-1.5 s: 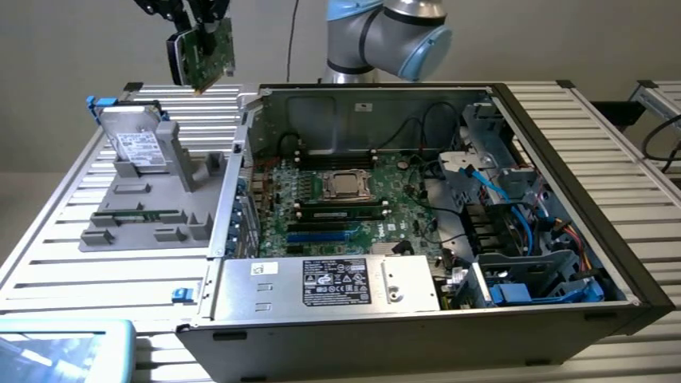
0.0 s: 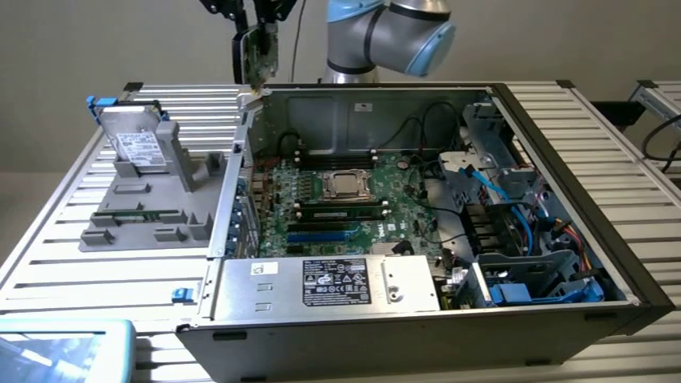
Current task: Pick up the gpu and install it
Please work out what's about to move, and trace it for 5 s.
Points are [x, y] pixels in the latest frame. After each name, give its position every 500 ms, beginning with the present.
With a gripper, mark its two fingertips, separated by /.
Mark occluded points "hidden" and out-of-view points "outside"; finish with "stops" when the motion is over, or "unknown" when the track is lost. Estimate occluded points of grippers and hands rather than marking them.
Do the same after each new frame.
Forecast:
graphics card: [255, 56] [269, 57] [283, 58] [297, 59] [311, 59] [322, 62] [332, 66] [343, 69] [355, 73] [360, 80] [364, 86]
gripper: [262, 47]/[246, 46] [280, 47]/[264, 45] [294, 49]/[278, 47] [307, 52]/[291, 49] [320, 55]/[304, 53] [330, 59]/[314, 57] [338, 64]/[323, 62] [348, 67]/[333, 65] [360, 69]/[345, 67] [365, 71]/[350, 69] [368, 82]/[353, 80]

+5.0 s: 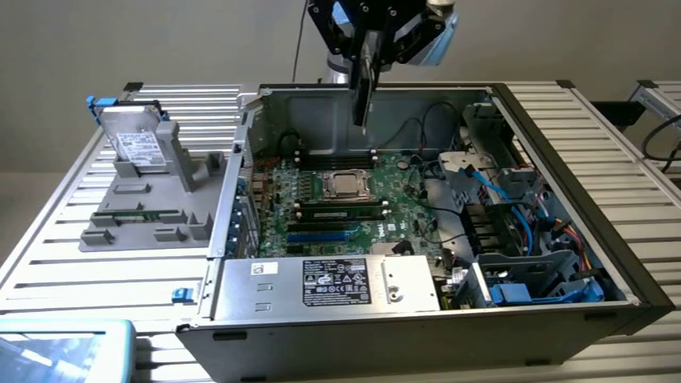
graphics card: [364, 86] [368, 93] [372, 99] [376, 106] [378, 110] [379, 112] [378, 112] [376, 112] [373, 112] stops
gripper: [368, 82]/[353, 80] [372, 92]/[357, 90] [379, 99]/[365, 97] [382, 106]/[367, 104] [383, 112]/[369, 110] [383, 113]/[369, 111] [383, 113]/[369, 112] [381, 113]/[367, 112] [378, 113]/[364, 112] [375, 111]/[362, 111] [373, 108]/[359, 109]

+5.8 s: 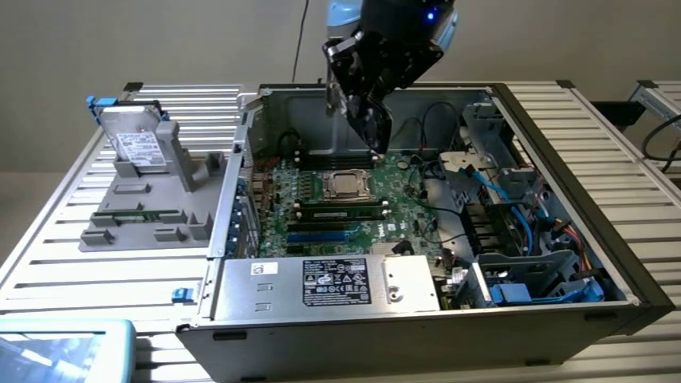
graphics card: [363, 110] [360, 111] [356, 113] [353, 115] [350, 117] [347, 119] [344, 123] [342, 127] [340, 132] [339, 137] [338, 141]
gripper: [368, 108]/[355, 109] [365, 109]/[352, 112] [362, 111]/[350, 114] [359, 113]/[348, 117] [357, 115]/[347, 120] [355, 118]/[345, 123] [353, 121]/[344, 127] [351, 124]/[344, 131] [349, 128]/[343, 135] [348, 132]/[343, 140] [347, 136]/[344, 144]

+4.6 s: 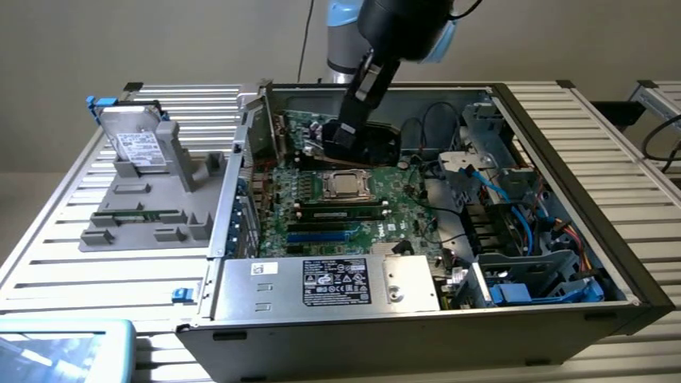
graphics card: [338, 138] [338, 143] [337, 148] [336, 149] [335, 150] [334, 152] [333, 154] [332, 155] [332, 155] [331, 158] [331, 161]
gripper: [348, 133]/[343, 141] [347, 137]/[344, 145] [347, 141]/[345, 150] [347, 143]/[345, 152] [345, 143]/[344, 152] [344, 145]/[343, 154] [344, 147]/[343, 156] [344, 148]/[343, 157] [344, 148]/[343, 157] [344, 149]/[344, 158] [344, 154]/[343, 163]

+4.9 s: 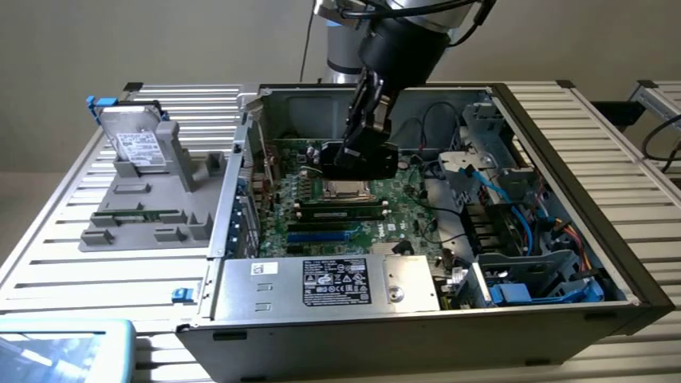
graphics card: [331, 161] [330, 164] [329, 169] [327, 174] [326, 177] [325, 180] [324, 183] [323, 187] stops
gripper: [344, 153]/[343, 162] [343, 155]/[343, 165] [343, 160]/[343, 170] [343, 166]/[344, 175] [342, 169]/[344, 178] [340, 173]/[342, 182] [338, 177]/[339, 187] [336, 181]/[337, 190] stops

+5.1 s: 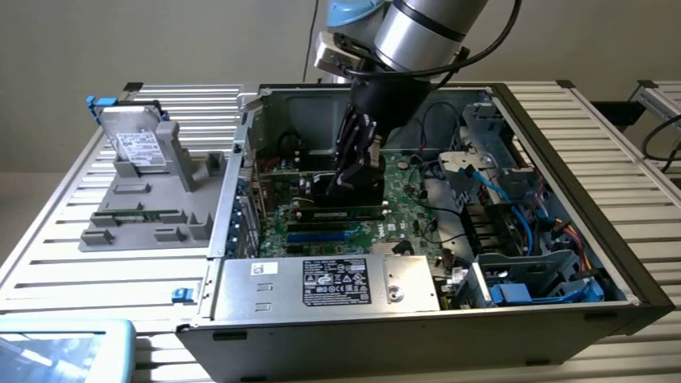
graphics card: [320, 188] [320, 189] [320, 189] [320, 189] [320, 191] [320, 193] [319, 196] [318, 197] [317, 199] [314, 202] [312, 205]
gripper: [334, 183]/[335, 192] [334, 183]/[335, 192] [334, 183]/[335, 192] [334, 183]/[335, 193] [333, 187]/[335, 196] [333, 190]/[334, 199] [333, 191]/[334, 200] [332, 190]/[333, 199] [331, 193]/[332, 202] [328, 196]/[328, 205] [327, 200]/[328, 209]

